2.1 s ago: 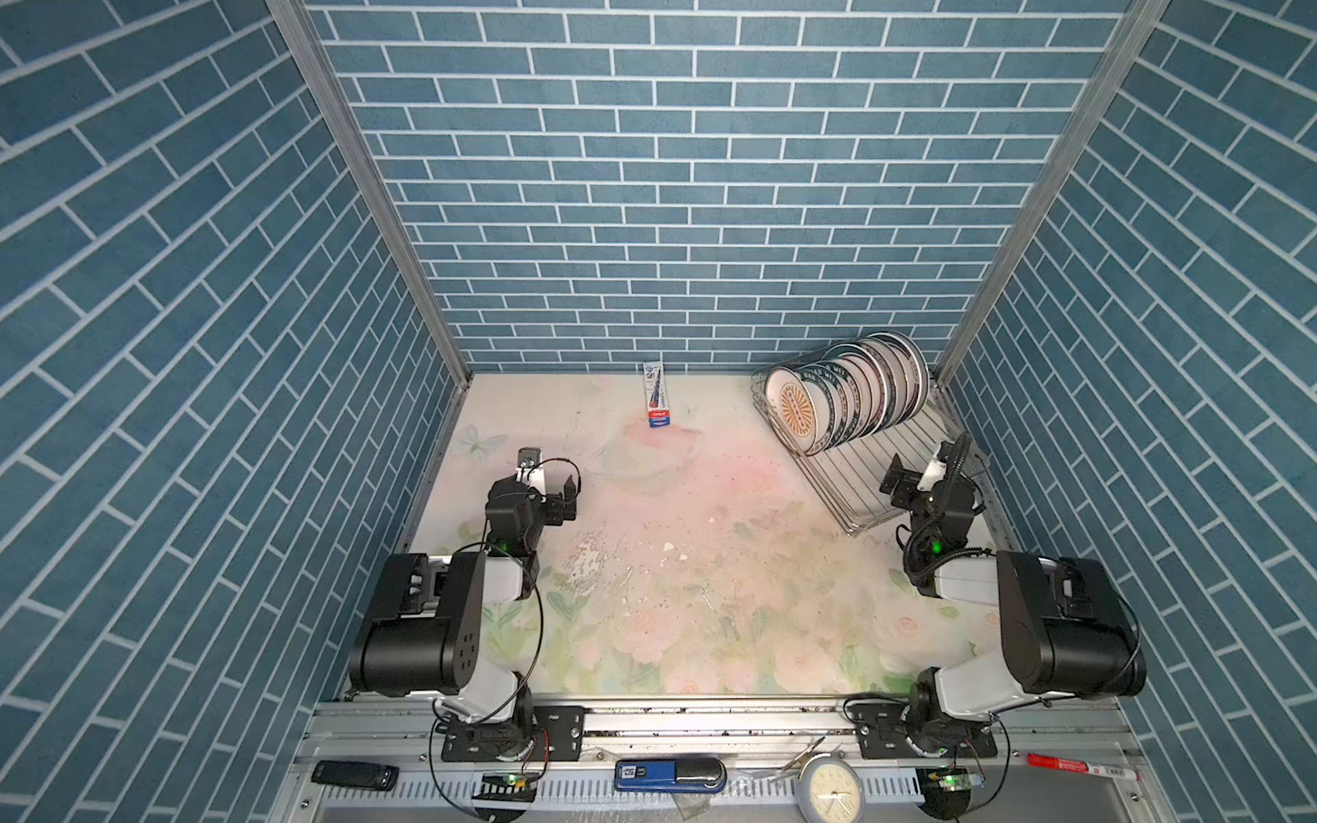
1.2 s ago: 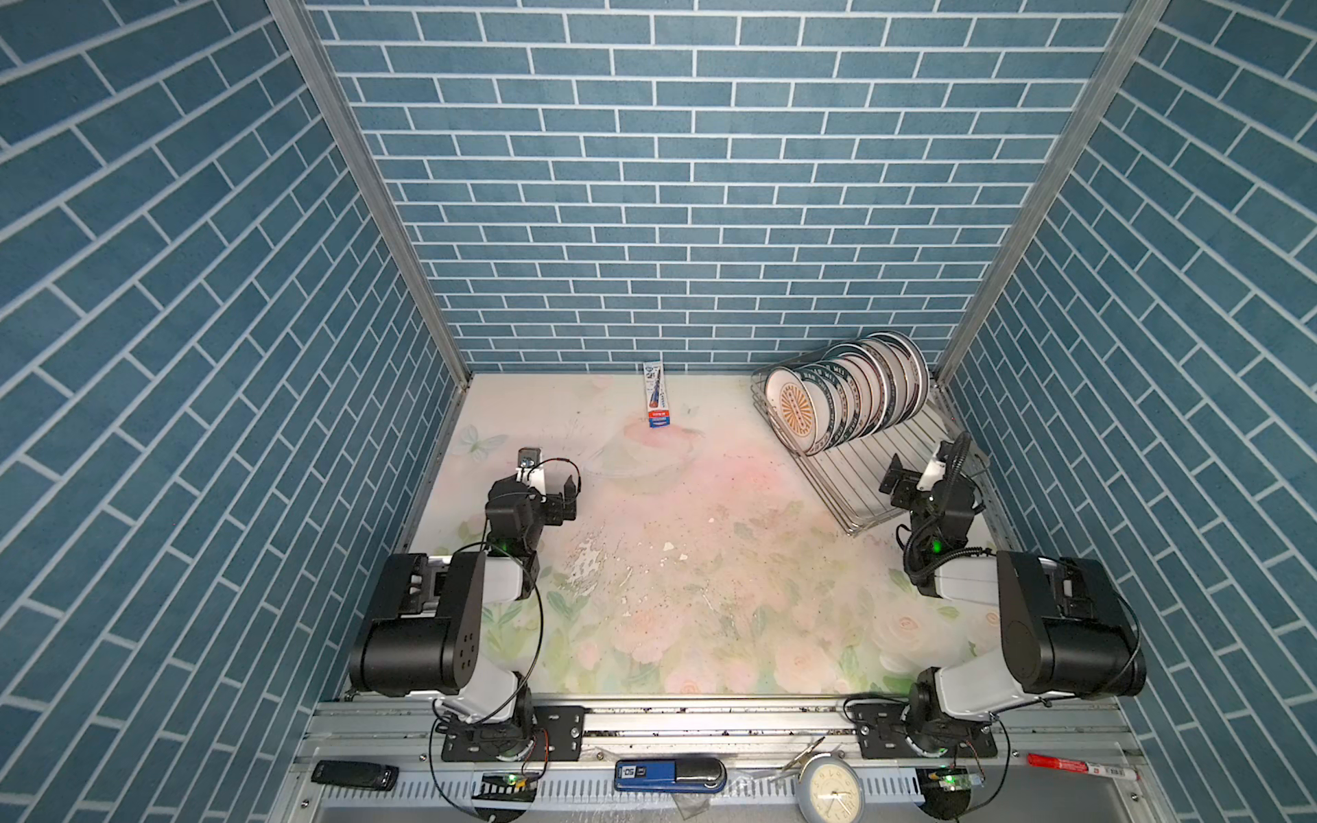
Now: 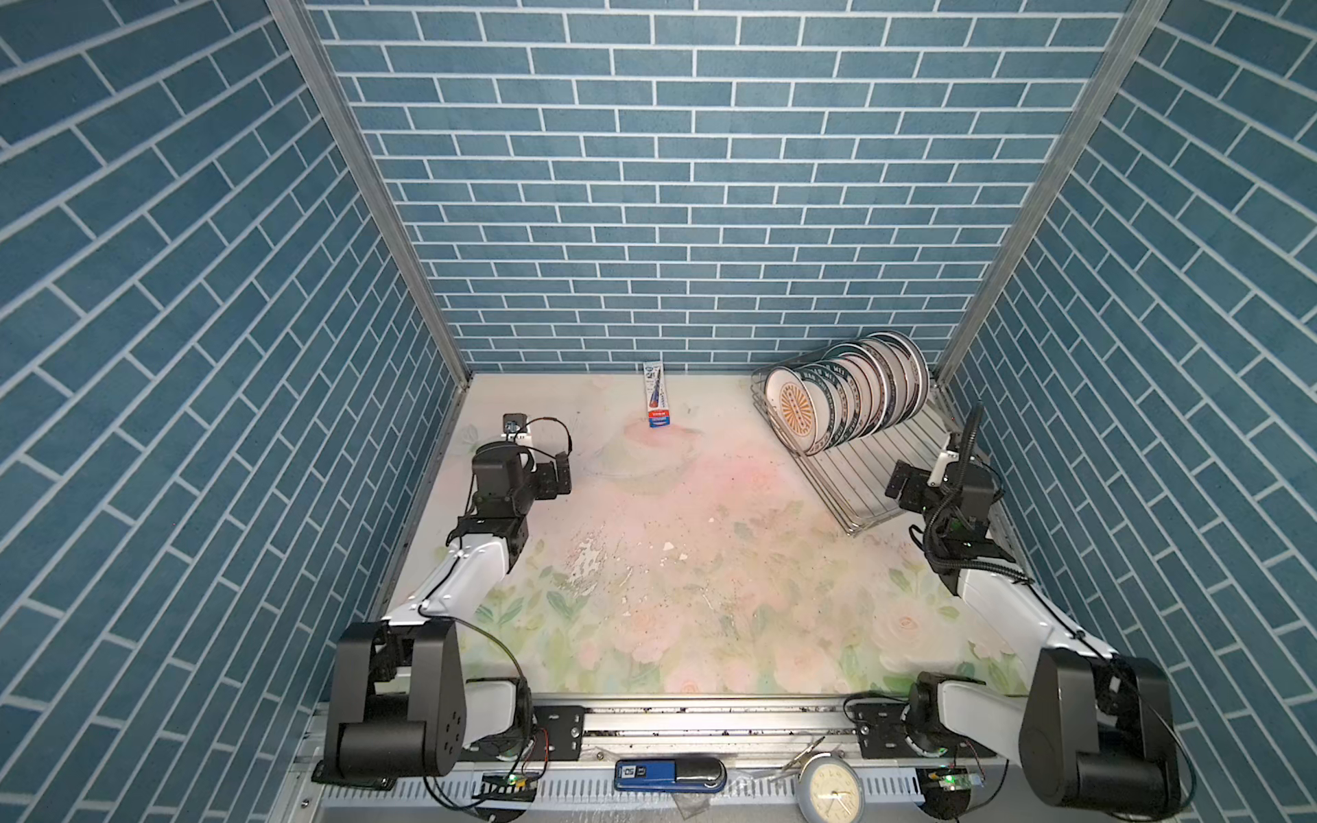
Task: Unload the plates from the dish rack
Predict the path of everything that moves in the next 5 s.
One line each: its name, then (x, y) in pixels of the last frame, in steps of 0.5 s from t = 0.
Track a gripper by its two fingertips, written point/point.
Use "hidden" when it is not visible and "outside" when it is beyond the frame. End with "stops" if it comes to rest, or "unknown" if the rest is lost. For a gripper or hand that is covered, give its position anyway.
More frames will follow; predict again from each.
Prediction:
wire dish rack: (856, 436) (856, 436) (856, 436) (856, 436) (855, 436) (848, 438) (832, 442) (797, 462) (754, 492) (719, 509) (684, 505)
orange sunburst plate: (792, 411) (792, 411) (792, 411) (792, 411) (792, 411) (787, 415) (772, 422) (740, 461) (703, 516) (674, 552) (646, 561)
green-rimmed white plate: (805, 409) (805, 409) (805, 409) (805, 409) (805, 409) (799, 412) (785, 418) (749, 454) (708, 505) (677, 540) (645, 547)
left gripper: (556, 457)/(568, 457) (556, 463)/(570, 467) (559, 477)/(573, 490) (562, 481)/(577, 500) (564, 482)/(579, 504) (563, 486)/(580, 509) (562, 491)/(579, 515) (556, 487)/(573, 515) (551, 474)/(570, 504) (550, 475)/(568, 506) (540, 480)/(561, 511)
right gripper: (893, 471)/(903, 463) (899, 484)/(912, 469) (893, 482)/(910, 459) (884, 488)/(903, 463) (885, 494)/(900, 470) (884, 496)/(896, 477) (878, 498)/(887, 482) (865, 517)/(872, 502) (849, 535)/(852, 521) (821, 537)/(823, 524) (789, 519)/(789, 506)

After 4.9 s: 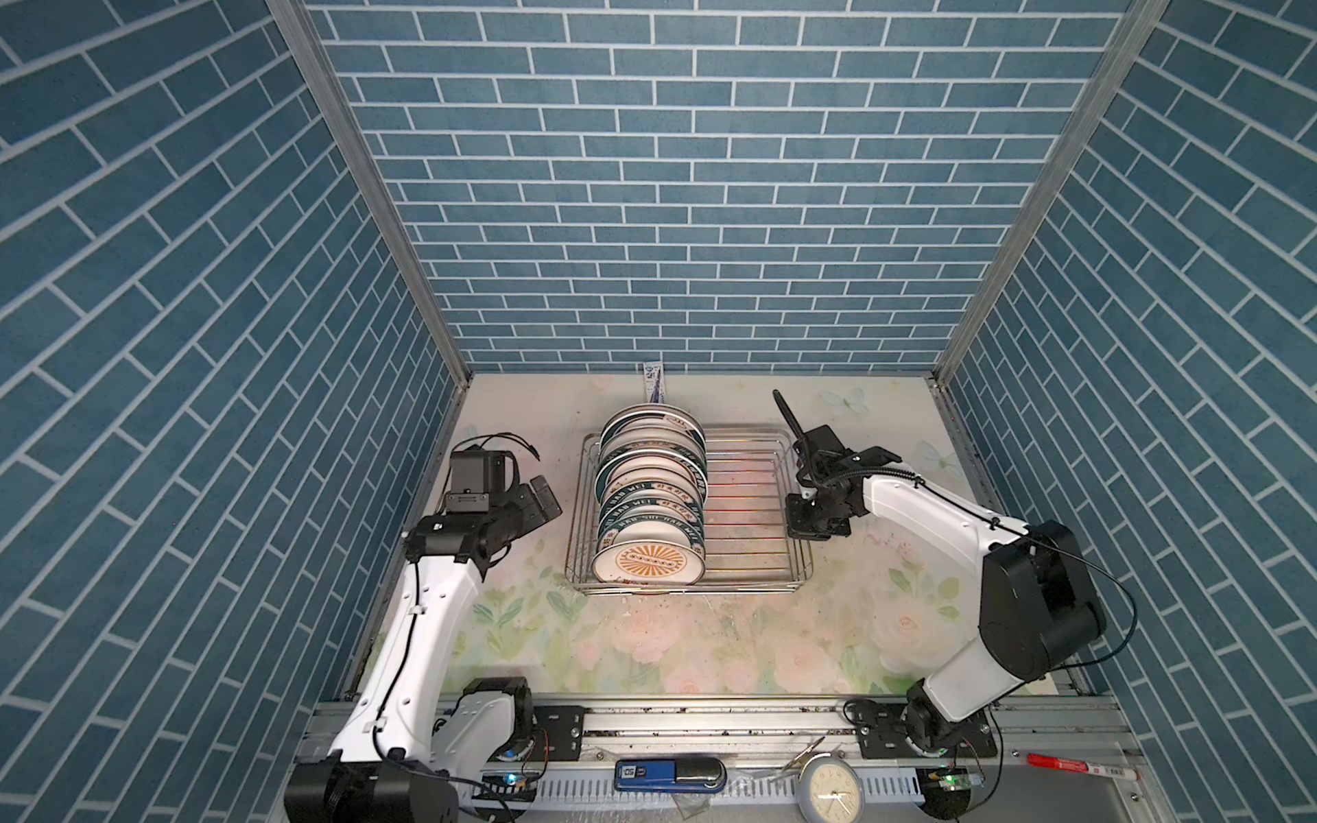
wire dish rack: (687, 506) (666, 501) (644, 492) (625, 479) (614, 473) (608, 470) (606, 469) (610, 468) (626, 465) stops
orange sunburst plate: (648, 562) (628, 556) (609, 545) (593, 529) (584, 522) (578, 521) (575, 521) (584, 519) (611, 514) stops
green-rimmed white plate: (648, 547) (627, 543) (607, 533) (591, 518) (582, 512) (576, 510) (573, 510) (581, 509) (607, 504) stops
left gripper: (541, 479)/(562, 510) (534, 483)/(555, 513) (515, 483)/(537, 511) (496, 479)/(520, 505) (489, 475)/(515, 503) (496, 472)/(520, 502) (501, 474)/(523, 506) (509, 475)/(527, 509) (523, 473)/(540, 510) stops
right gripper: (792, 521)/(792, 508) (769, 507)/(769, 495) (746, 489)/(745, 477) (725, 469)/(723, 457) (713, 459)/(711, 446) (704, 457)/(702, 444) (699, 454)/(697, 442) (706, 449)/(704, 437) (724, 440)/(720, 428) stops

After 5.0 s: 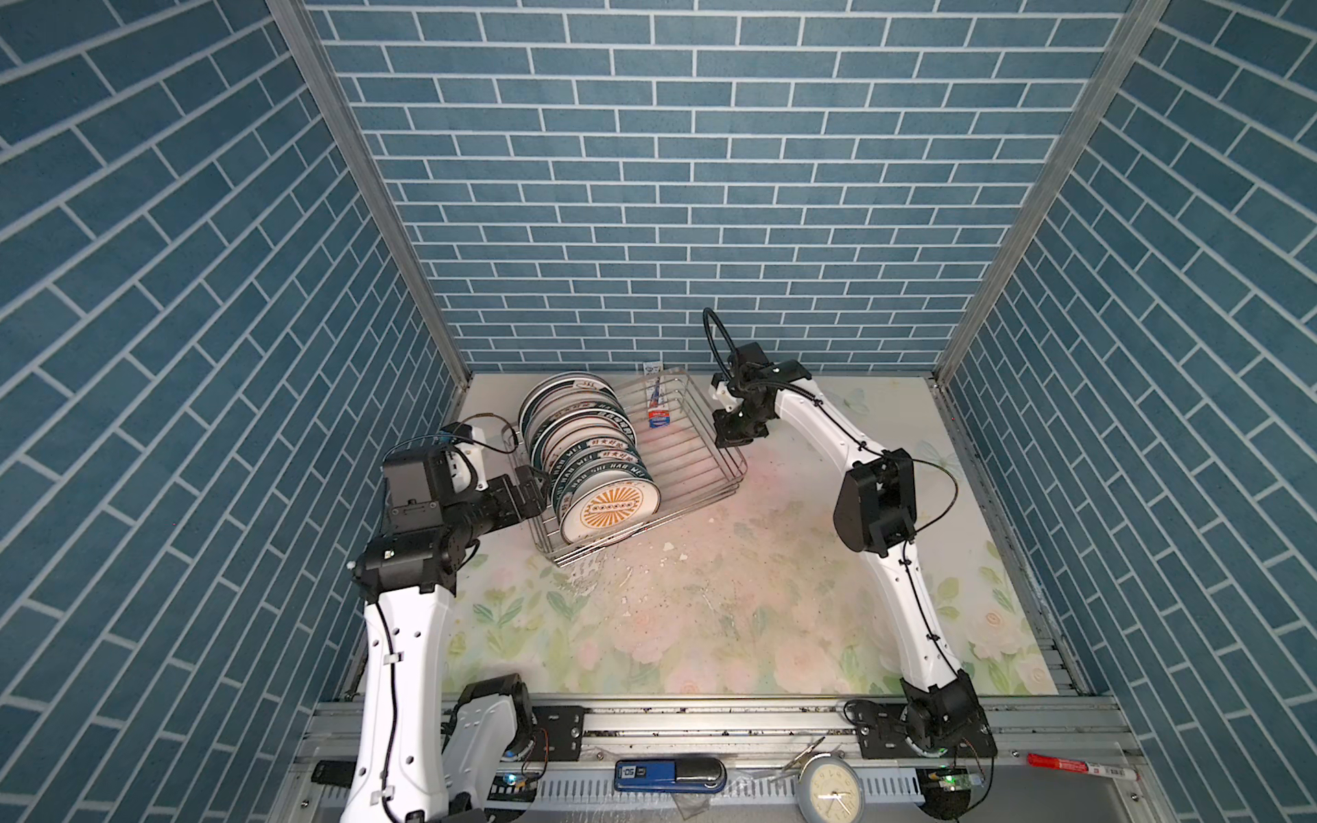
left gripper: (531, 469)/(545, 508) (519, 469)/(533, 508) (523, 473)/(537, 512) (547, 475)/(556, 512) (615, 484)/(607, 527) (638, 492)/(618, 531) (644, 489)/(621, 524) stops
right gripper: (720, 432)/(716, 420) (714, 430)/(712, 416) (702, 432)/(708, 409) (718, 405)/(726, 379) (772, 457)/(780, 434) (787, 493)/(795, 473) (792, 505)/(802, 486) stops

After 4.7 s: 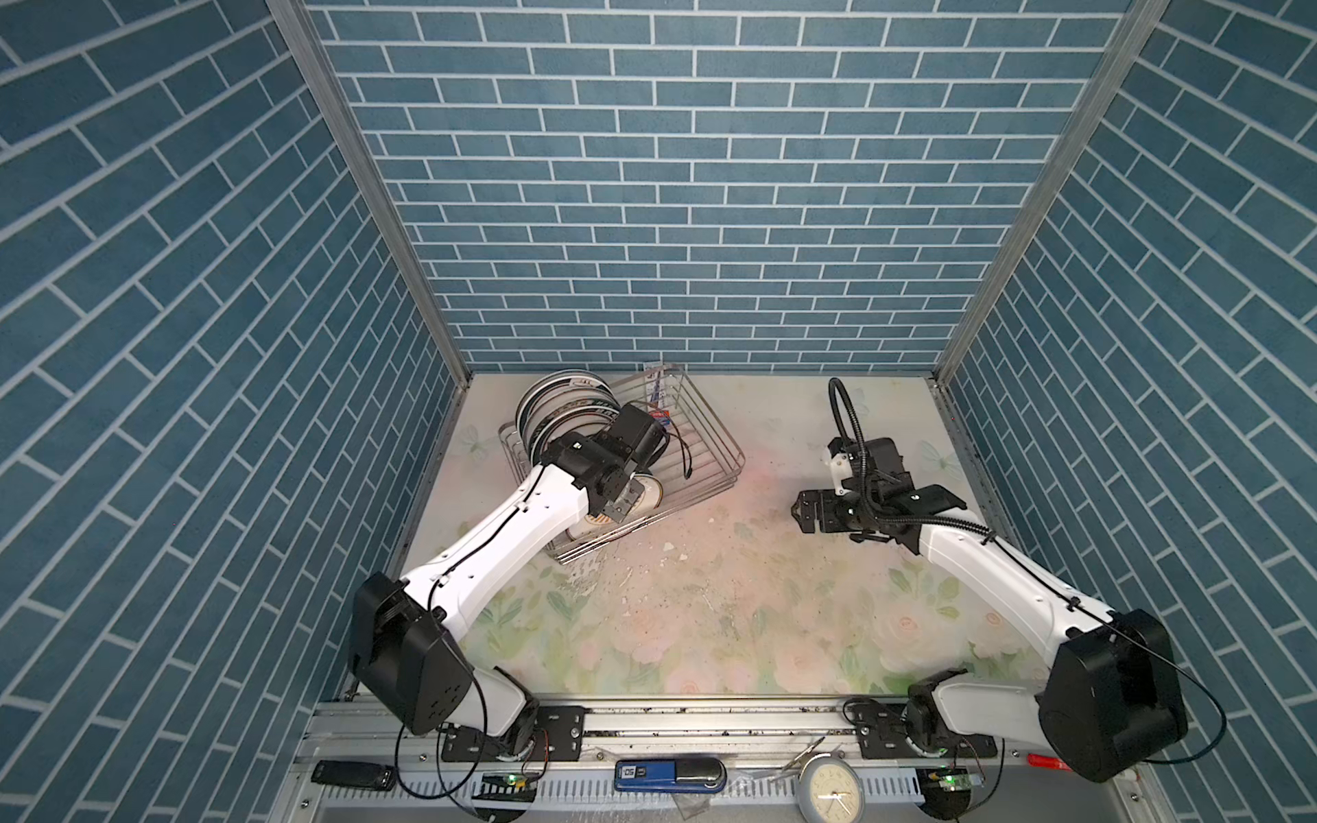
orange sunburst plate: (613, 504) (616, 506) (617, 506) (616, 504) (615, 492) (615, 475) (665, 456) (706, 437) (715, 423) (719, 430) (724, 430)
left gripper: (640, 490)/(619, 516) (634, 494)/(618, 515) (629, 500)/(616, 517) (624, 502)/(612, 518) (612, 498)/(601, 513) (597, 492)/(589, 504) (633, 469)/(629, 479) (666, 448)/(664, 455) (678, 437)/(677, 444) (684, 443)/(684, 449) (689, 444)/(689, 451)
right gripper: (790, 512)/(800, 494) (790, 512)/(800, 494) (790, 511)/(800, 493) (791, 508)/(802, 489) (793, 504)/(803, 486) (794, 500)/(805, 484) (778, 495)/(777, 477) (764, 487)/(755, 467) (758, 468)/(753, 450) (752, 461)/(746, 448) (755, 453)/(749, 443)

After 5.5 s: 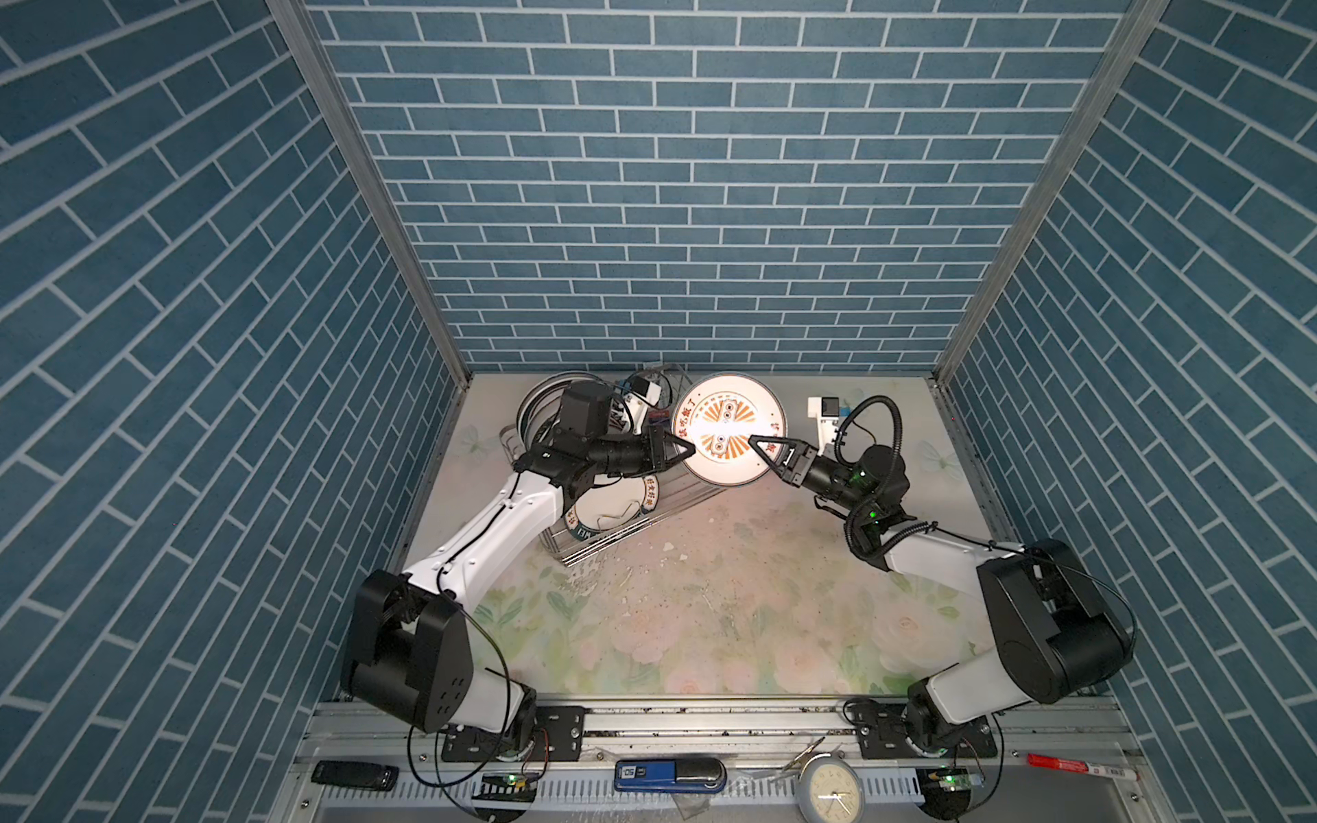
orange sunburst plate: (731, 430) (753, 418) (841, 430) (873, 460) (856, 472) (835, 478) stops
left gripper: (696, 444)/(696, 451) (698, 438)/(694, 451) (651, 429)/(647, 446) (644, 430)/(640, 446) (645, 430)/(641, 446) (647, 430)/(643, 447) (651, 432)/(645, 448) (644, 430)/(640, 448) (642, 428)/(640, 455) (649, 444)/(642, 474) (656, 460)/(644, 493)
right gripper: (755, 446)/(751, 436) (778, 436)/(774, 428) (854, 452)/(856, 442) (878, 485)/(884, 474) (866, 495)/(868, 486) (850, 498)/(848, 489) (843, 495)/(839, 486) (839, 490)/(838, 478) (837, 492)/(850, 473) (840, 480)/(858, 460) (843, 468)/(866, 447)

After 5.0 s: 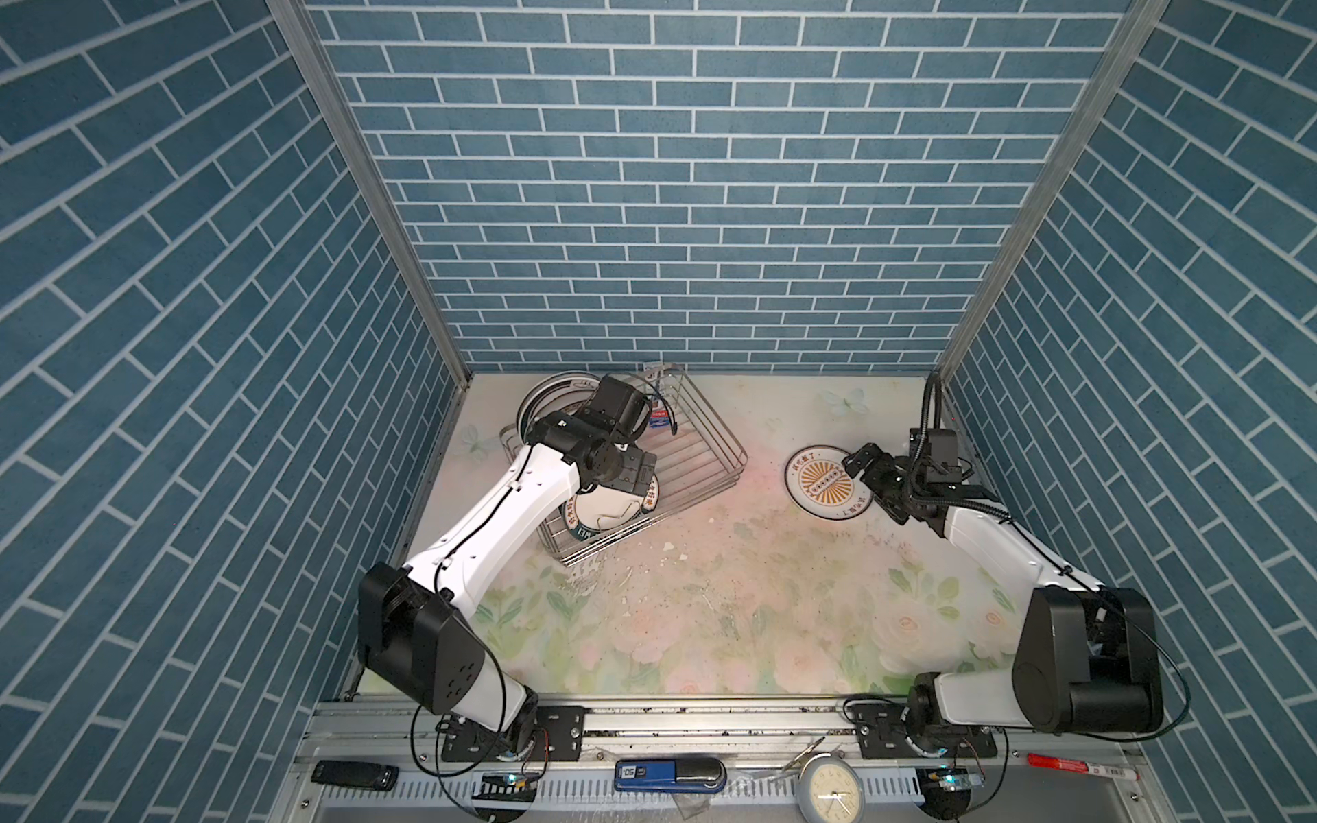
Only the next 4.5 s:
left gripper: (656, 461)/(644, 494) (650, 457)/(638, 490) (646, 459)/(634, 490) (641, 461)/(629, 490) (637, 462)/(624, 491) (634, 465)/(621, 493) (636, 473)/(621, 499) stops

